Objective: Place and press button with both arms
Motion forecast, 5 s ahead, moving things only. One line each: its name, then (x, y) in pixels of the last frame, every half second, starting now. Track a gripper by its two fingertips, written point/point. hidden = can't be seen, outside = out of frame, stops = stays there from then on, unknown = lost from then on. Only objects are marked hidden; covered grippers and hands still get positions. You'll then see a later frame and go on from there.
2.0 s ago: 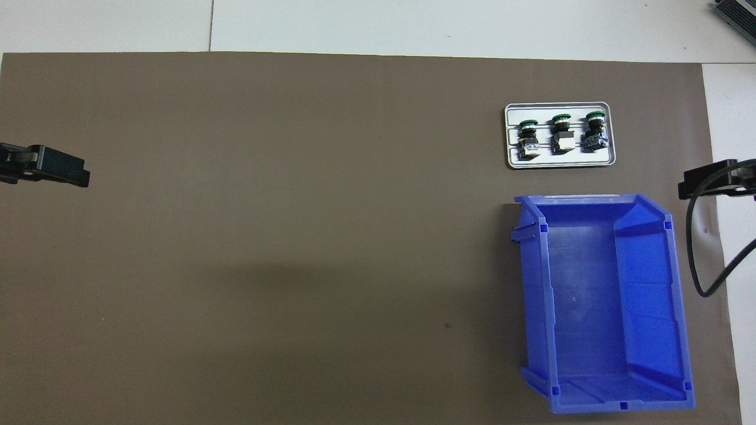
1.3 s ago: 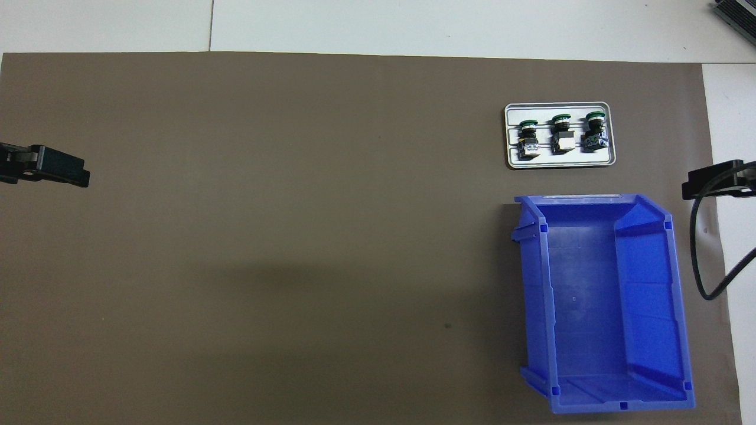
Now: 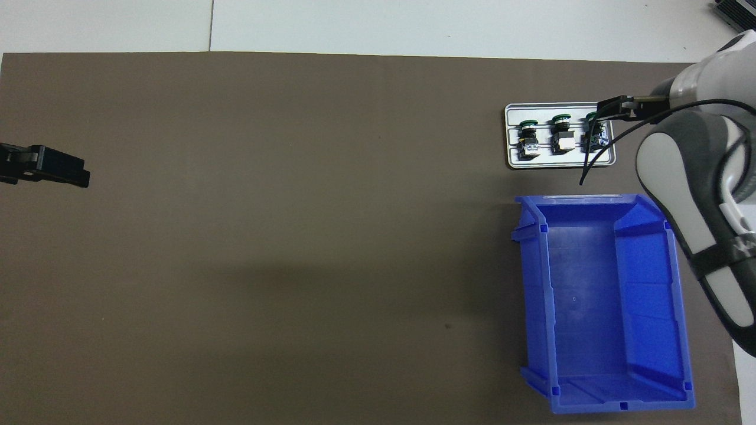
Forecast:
green-capped push button: (562, 133) (562, 133) (562, 133) (559, 132) (577, 101) (507, 107) (413, 166) (335, 222) (332, 238) hidden (332, 242)
robot's left gripper: (80, 178)/(12, 176) (80, 178)/(12, 176) (80, 178)/(12, 176) (80, 178)/(12, 176) (80, 178)/(12, 176) (80, 178)/(12, 176) (80, 178)/(12, 176) (80, 178)/(12, 176) (81, 178)/(14, 175) (90, 166)/(23, 159) (136, 197)/(89, 161)
robot's right gripper: (651, 117)/(601, 115) (599, 117)/(557, 116) (583, 130)/(546, 130) (569, 135)/(552, 135) (588, 112)/(569, 110) (516, 112)/(502, 97) (405, 167)/(402, 146) (329, 235)/(330, 216) (330, 250)/(331, 230) (343, 242)/(339, 200) (431, 172)/(410, 127)

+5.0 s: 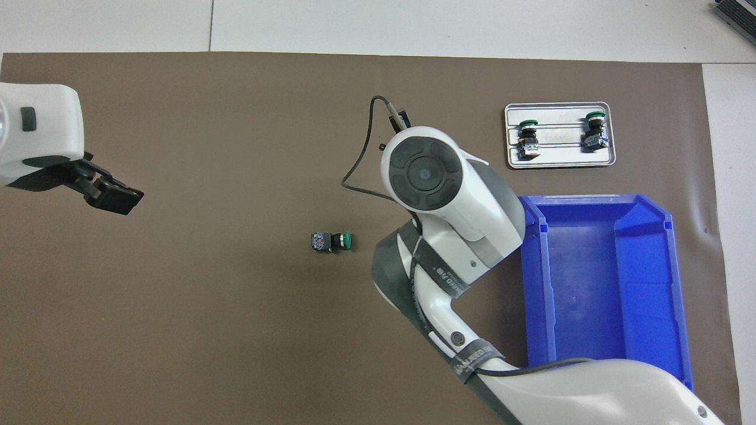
green-capped push button: (332, 242) (332, 242) (332, 242) hidden hidden hidden hidden hidden hidden (304, 202) (307, 221)
robot's left gripper: (135, 197)/(88, 161) (198, 227)/(182, 183) (259, 243)/(250, 203) (304, 243)/(296, 206) (338, 245)/(329, 212) (350, 249)/(342, 222) (348, 238)/(342, 221) (315, 208)/(306, 192) (300, 195)/(291, 179) (308, 205)/(300, 190) (316, 225)/(309, 208)
robot's right gripper: (429, 173)/(409, 128) (560, 134)/(517, 101) (664, 147)/(601, 130) (726, 187)/(655, 174) (720, 193)/(650, 188) (737, 200)/(665, 197) (729, 200)/(657, 197) stops

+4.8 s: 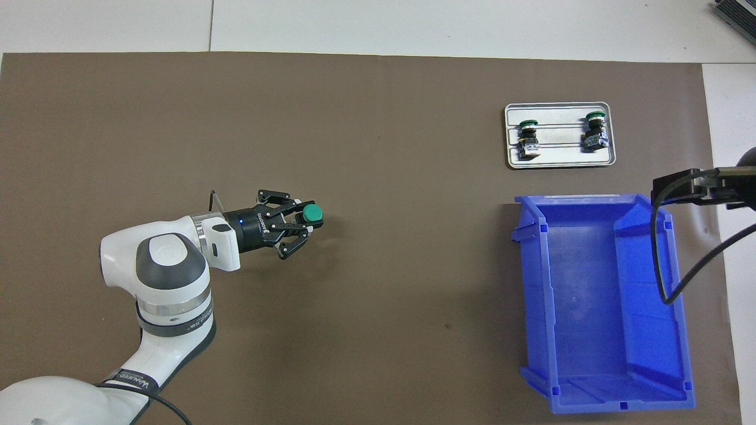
green-capped push button: (312, 215) (302, 228) (297, 239) (296, 242) (292, 247) stops
robot's left gripper: (319, 219)/(312, 203) (312, 230)/(306, 213) (304, 243)/(298, 226) (303, 246)/(297, 229) (302, 253)/(291, 223) (293, 252)/(281, 219) (256, 241)/(246, 207) (242, 238)/(229, 207) (252, 231)/(251, 229) (287, 224)/(287, 223) (287, 237)/(287, 237)
robot's right gripper: (729, 201)/(658, 198) (728, 202)/(657, 199) (727, 202)/(657, 200) (727, 203)/(656, 200) (727, 203)/(656, 200) (726, 204)/(655, 201) (688, 201)/(618, 200) (637, 210)/(567, 209) (639, 209)/(570, 207) (632, 213)/(564, 211) (594, 222)/(530, 222)

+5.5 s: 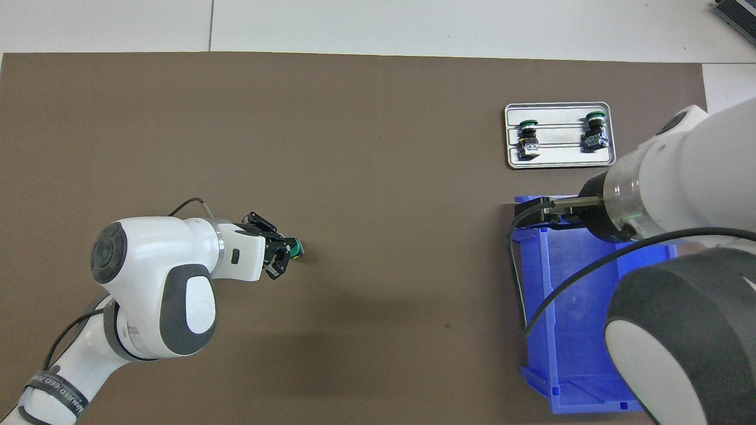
robot's left gripper: (292, 241)/(292, 240) (292, 239)/(292, 239) (262, 230)/(262, 230) (180, 213)/(180, 212) (140, 197)/(137, 197) (117, 180)/(65, 176) (96, 186)/(27, 182) (96, 193)/(27, 192) stops
robot's right gripper: (589, 221)/(526, 221) (566, 214)/(503, 212) (510, 223)/(450, 221) (383, 242)/(328, 241) (325, 238)/(277, 243) (312, 241)/(268, 248) (310, 238)/(270, 244) (307, 237)/(277, 242) (304, 237)/(279, 242) (300, 240)/(283, 243) (342, 189)/(323, 189)

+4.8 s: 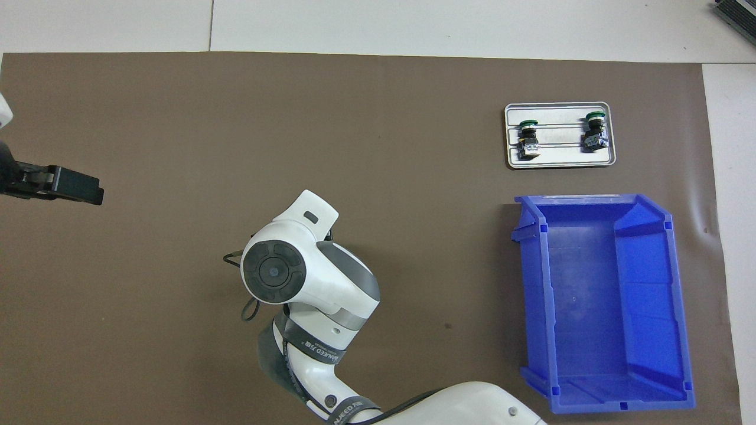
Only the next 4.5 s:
green-capped push button: hidden hidden hidden (587, 220) (579, 245) (582, 253) stops
robot's right gripper: (306, 229)/(288, 232) (423, 153)/(402, 151) (590, 155)/(569, 155) (598, 211)/(580, 211) (592, 237)/(575, 237) (592, 244)/(575, 244) (624, 225)/(578, 224) (691, 201)/(634, 194) outside/(696, 180) (745, 187)/(675, 183)

